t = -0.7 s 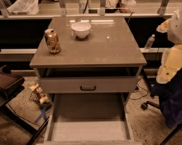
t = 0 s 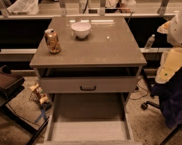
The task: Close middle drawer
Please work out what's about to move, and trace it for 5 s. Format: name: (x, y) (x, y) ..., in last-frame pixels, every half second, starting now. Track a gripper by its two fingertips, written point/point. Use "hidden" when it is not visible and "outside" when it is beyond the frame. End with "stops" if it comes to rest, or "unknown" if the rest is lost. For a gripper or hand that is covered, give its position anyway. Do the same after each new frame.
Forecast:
robot gripper: (158, 31)/(158, 82) (155, 58)/(154, 107) (153, 81)/(148, 124) (152, 84)/(147, 126) (150, 95)/(145, 132) (146, 114)/(143, 140) (140, 140)/(140, 144) outside outside outside outside

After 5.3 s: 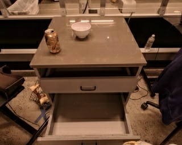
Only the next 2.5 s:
gray drawer with black handle: (89, 116) (89, 110) (89, 104) (89, 99) (89, 97) (88, 96)
robot gripper: (123, 144)/(124, 144) (121, 138)/(121, 139) (118, 130)/(119, 132) (116, 124)/(117, 126) (115, 119)/(115, 121) (113, 114)/(113, 116)

